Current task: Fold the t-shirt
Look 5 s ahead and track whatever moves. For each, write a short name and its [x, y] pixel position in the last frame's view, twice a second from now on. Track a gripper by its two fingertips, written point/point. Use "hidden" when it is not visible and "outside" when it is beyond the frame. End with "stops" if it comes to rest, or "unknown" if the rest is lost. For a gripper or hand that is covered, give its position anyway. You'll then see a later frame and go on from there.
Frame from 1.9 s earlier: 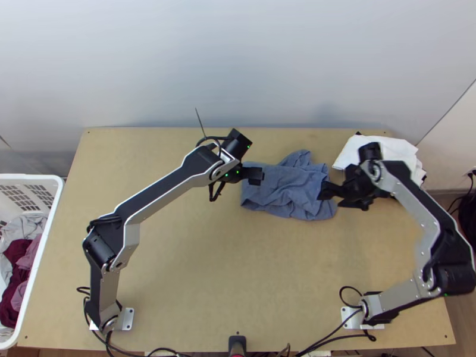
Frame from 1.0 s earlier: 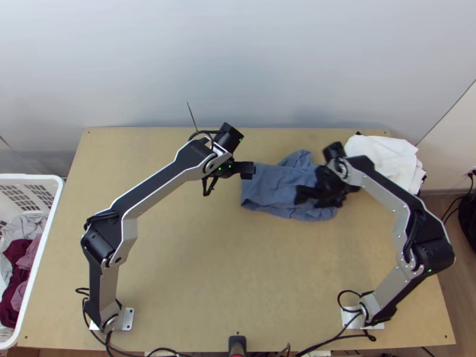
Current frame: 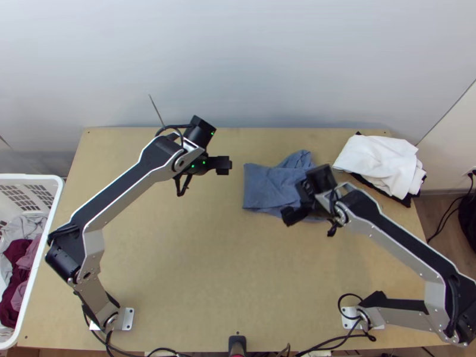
blue t-shirt: [291, 187] [291, 187] [291, 187] [291, 187] [291, 187] [291, 187] [291, 187] [290, 186] [292, 180] [305, 164] [317, 148]
robot's left gripper: [199, 167]/[225, 167] [195, 169]/[221, 169] [194, 169]/[220, 168] [193, 168]/[219, 167] [192, 168]/[218, 167] [192, 168]/[218, 167] [191, 168]/[217, 167] [190, 167]/[215, 166] stops
robot's right gripper: [280, 212]/[303, 199] [280, 222]/[298, 201] [280, 222]/[296, 199] [280, 214]/[295, 193] [279, 218]/[294, 196] [280, 225]/[291, 202] [281, 219]/[293, 196] [280, 208]/[292, 186] [283, 189]/[286, 184] [291, 159]/[293, 158] [322, 129]/[324, 129]

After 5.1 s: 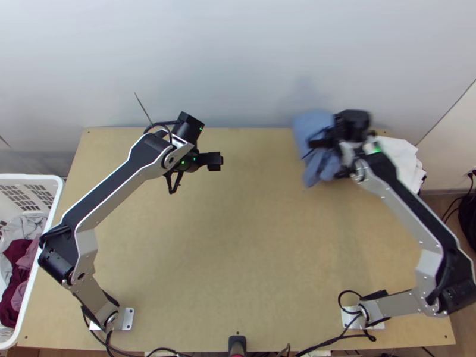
blue t-shirt: [319, 146] [394, 144] [427, 146] [390, 154] [380, 161] stops
robot's left gripper: [190, 165]/[217, 164] [189, 168]/[215, 167] [184, 170]/[210, 169] [174, 170]/[199, 167] [173, 168]/[198, 165] [175, 168]/[201, 165] [174, 170]/[199, 167] [170, 164]/[196, 160] [148, 157]/[178, 154] [112, 188]/[143, 186] [81, 219]/[113, 216]
robot's right gripper: [330, 126]/[333, 125] [427, 115]/[430, 115] [445, 127]/[447, 128] [384, 137]/[386, 137] [363, 157]/[377, 161] [382, 127]/[406, 139] [348, 150]/[369, 160] [363, 128]/[387, 138] [374, 129]/[403, 138] [366, 186]/[399, 191] [363, 211]/[396, 214]

